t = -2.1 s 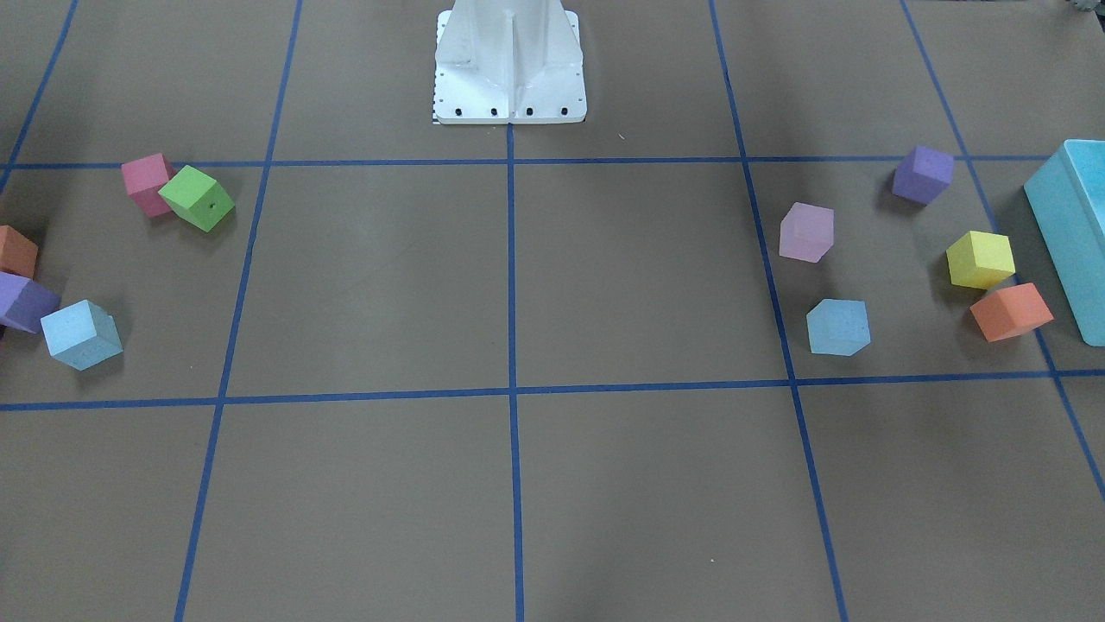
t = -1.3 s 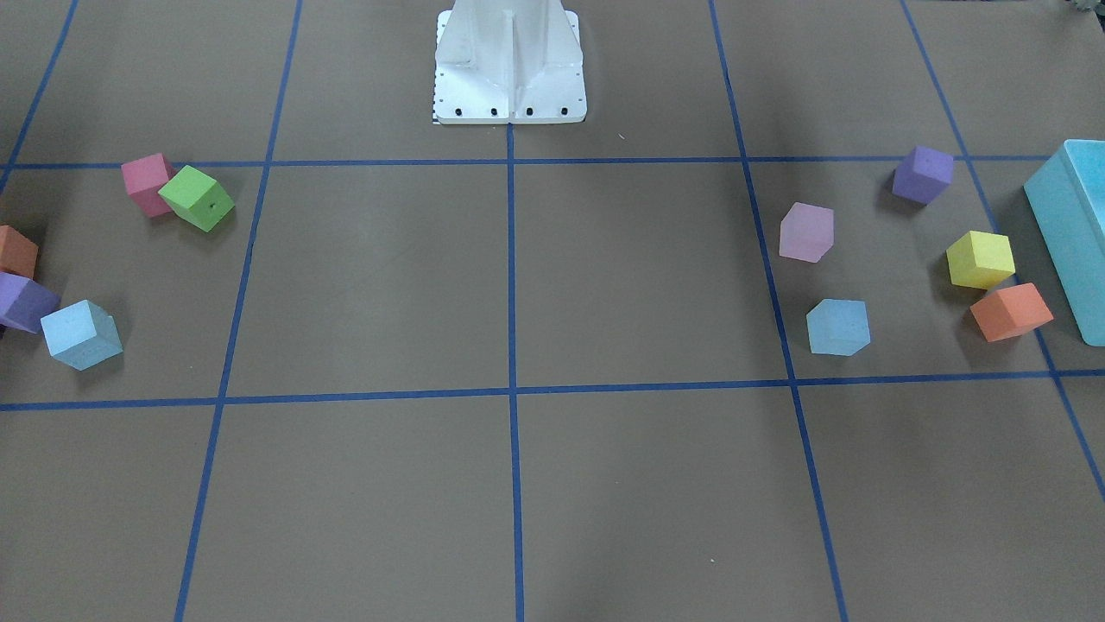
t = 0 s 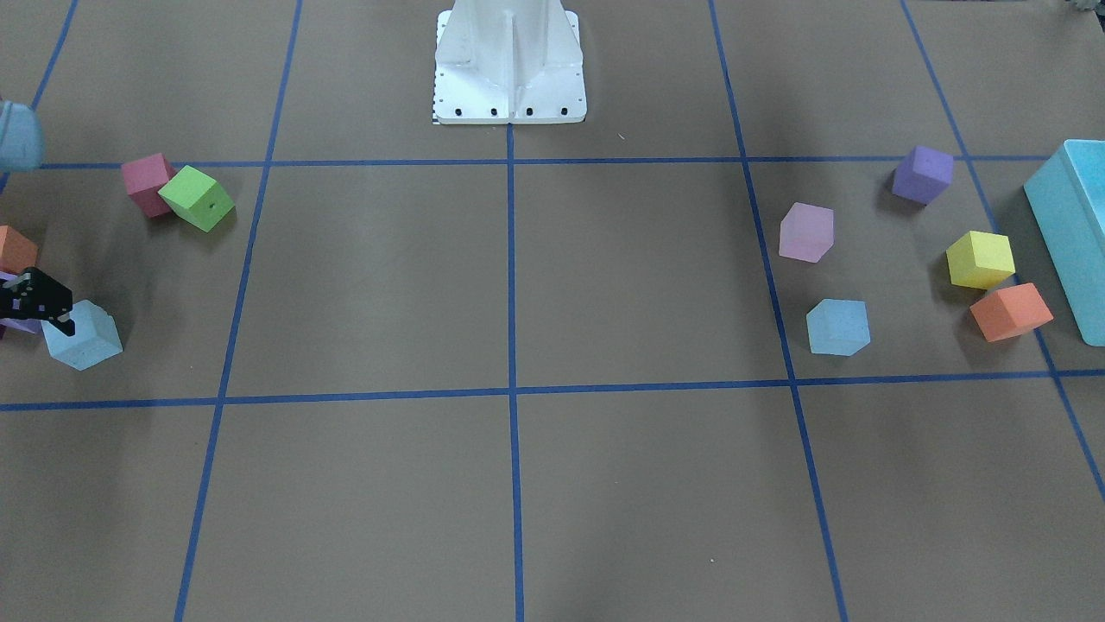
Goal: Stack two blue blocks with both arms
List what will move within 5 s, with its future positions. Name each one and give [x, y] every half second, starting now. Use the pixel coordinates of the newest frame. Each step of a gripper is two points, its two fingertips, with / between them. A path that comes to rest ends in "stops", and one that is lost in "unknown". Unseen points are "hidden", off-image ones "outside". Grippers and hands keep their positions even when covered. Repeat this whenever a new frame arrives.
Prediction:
light blue block: [81, 333] [81, 333] [82, 335] [114, 338] [204, 343] [323, 330] [445, 296] [515, 268] [516, 274] stops
robot's right gripper: [69, 332]/outside [108, 327]/[37, 348] [115, 324]/[47, 345] [123, 329]/[77, 344] [179, 341]/[135, 356] [384, 321]/[342, 325] [521, 286]/[484, 282] [536, 274]/[501, 270] [541, 284]/[502, 281] [549, 289]/[486, 286] [430, 340]/[349, 340]

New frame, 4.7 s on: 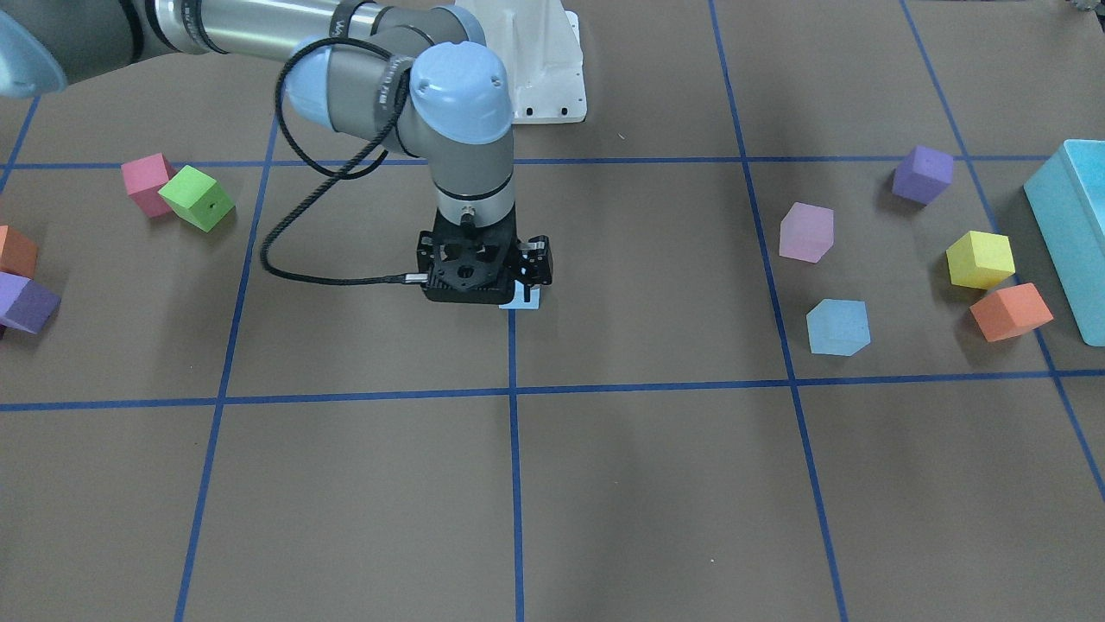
light blue block: [837, 327] [837, 327] [837, 327] [837, 327] [837, 327] [837, 327] [833, 327] [828, 326] [820, 323] [742, 326] [661, 305]
robot's left gripper: outside outside outside [1044, 276]/[975, 254] [934, 287]/[874, 281] [888, 314]/[829, 313] [868, 335]/[811, 331] [845, 332]/[794, 326] [819, 330]/[783, 325] [734, 326]/[694, 323] [596, 280]/[556, 279]
robot's right gripper: [529, 299]/[460, 296] [324, 368]/[235, 374] outside outside outside outside outside outside outside outside outside

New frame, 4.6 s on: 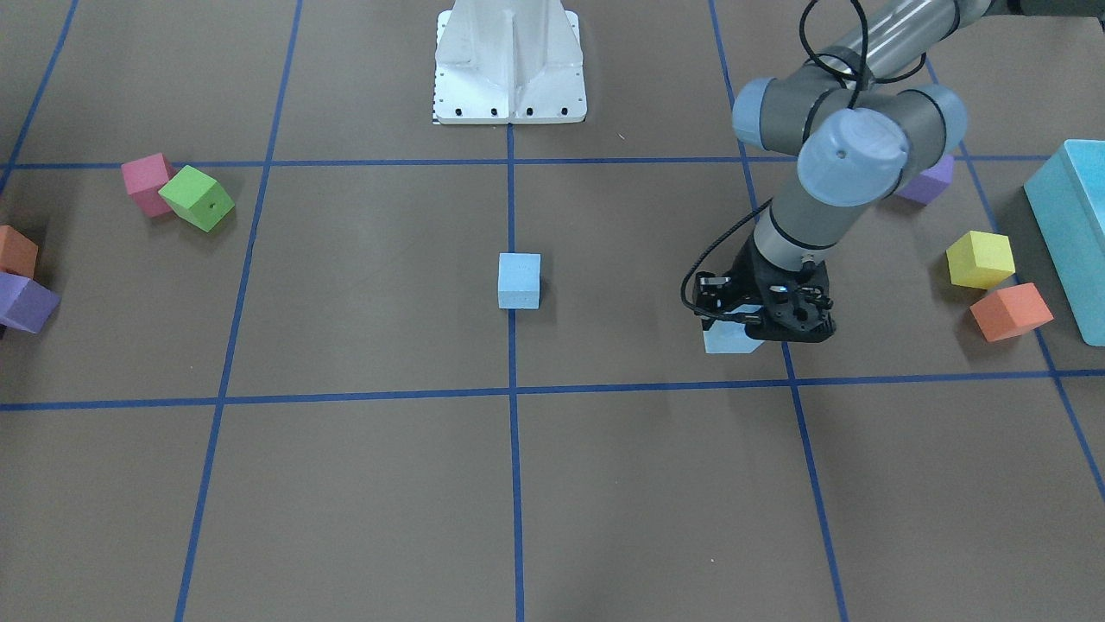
light blue block: [734, 327] [653, 302] [573, 277] [518, 261] stops
robot's left gripper: [720, 322]/[680, 320] [585, 275]/[546, 273] [540, 263]/[502, 260] [539, 265]/[502, 262] [540, 265]/[502, 262] [542, 267]/[495, 263] [549, 252]/[485, 244] [666, 254]/[594, 244] [932, 302]/[852, 281] outside/[1101, 231] outside

